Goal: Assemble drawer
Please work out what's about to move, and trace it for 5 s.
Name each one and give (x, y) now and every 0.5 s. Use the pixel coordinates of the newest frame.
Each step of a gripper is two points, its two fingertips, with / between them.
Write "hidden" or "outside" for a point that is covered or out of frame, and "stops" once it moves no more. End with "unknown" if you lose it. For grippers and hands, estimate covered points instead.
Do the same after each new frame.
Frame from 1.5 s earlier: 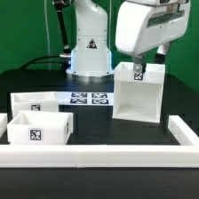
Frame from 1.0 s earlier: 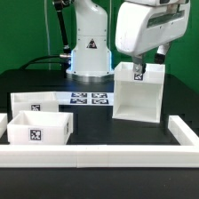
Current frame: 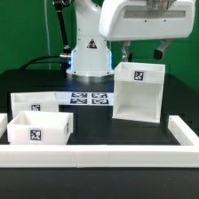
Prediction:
white drawer cabinet housing: (139, 92) (139, 92) (139, 92) (139, 92) (139, 92) (135, 92) (133, 91) (133, 93) (131, 101) (128, 109) (127, 112)
gripper: (130, 61)/(156, 59) (133, 53)/(163, 58) (140, 54)/(168, 59) (144, 64)/(172, 66) (145, 74)/(172, 75) (155, 75)/(162, 75) (157, 76)/(159, 76) (155, 77)/(157, 77) (157, 85)/(159, 85) (154, 92)/(156, 92) (156, 92)/(158, 92)

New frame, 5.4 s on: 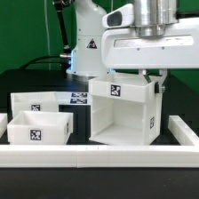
white drawer cabinet housing: (126, 111) (132, 112) (145, 112) (152, 115) (160, 117) stops
gripper: (154, 92)/(156, 92) (154, 94)/(156, 94) (158, 95)/(159, 96) (166, 101)/(167, 101) (173, 104)/(174, 104) (170, 102)/(179, 106) (158, 90)/(180, 95) (135, 67)/(166, 65) (119, 71)/(157, 68) (72, 81)/(109, 77) (69, 84)/(106, 80)

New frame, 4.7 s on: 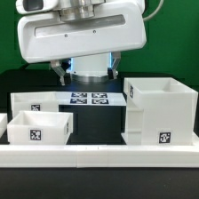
white drawer with knob: (40, 130) (40, 130) (40, 130) (40, 130) (40, 130) (40, 130) (39, 129) (40, 127) (46, 123) (52, 122) (64, 123)
gripper: (70, 83)/(107, 79) (62, 94)/(97, 91) (51, 117)/(84, 116) (50, 121)/(83, 121) (51, 131)/(83, 131) (52, 131)/(81, 131) (65, 131)/(68, 131) (65, 131)/(67, 131) (70, 118)/(72, 118) (70, 119)/(72, 119) (72, 120)/(74, 120)

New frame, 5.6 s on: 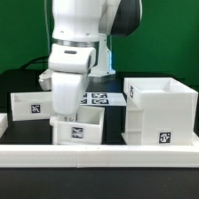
white drawer with knob: (78, 126) (84, 128) (93, 129) (101, 131) (107, 132) (110, 133) (114, 133) (114, 134) stops
gripper: (71, 121)/(71, 120) (71, 123)/(71, 122) (76, 124)/(76, 123) (85, 125)/(85, 124) (92, 128)/(91, 128) (98, 129)/(98, 128) (97, 128)/(97, 127) (98, 129)/(98, 128) (98, 129)/(98, 129) (101, 130)/(100, 129) (100, 130)/(100, 129)

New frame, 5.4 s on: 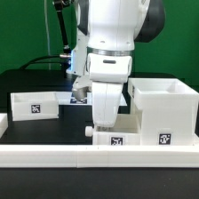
white drawer with knob: (115, 135) (117, 135) (119, 136) (119, 136) (119, 136) (119, 136) (119, 136) (121, 136) (129, 136) (136, 136) (148, 135)
gripper: (104, 130)/(104, 129) (104, 131)/(104, 130) (104, 132)/(104, 131) (106, 130)/(106, 126) (104, 113)/(103, 104) (77, 106)/(77, 97) (63, 115)/(61, 106) (76, 136)/(70, 123) (93, 138)/(86, 124) (106, 141)/(96, 127) (126, 139)/(114, 125)

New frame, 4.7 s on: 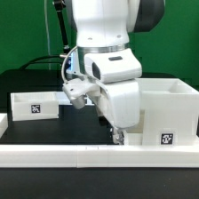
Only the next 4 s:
white drawer with knob: (139, 136) (150, 134) stops
gripper: (116, 140)/(104, 126) (129, 140)/(117, 126) (114, 136)/(105, 122) (73, 109)/(70, 100) (57, 96)/(61, 92) (37, 94)/(47, 91) (34, 95)/(49, 92) (31, 93)/(56, 91) (29, 92)/(56, 91)

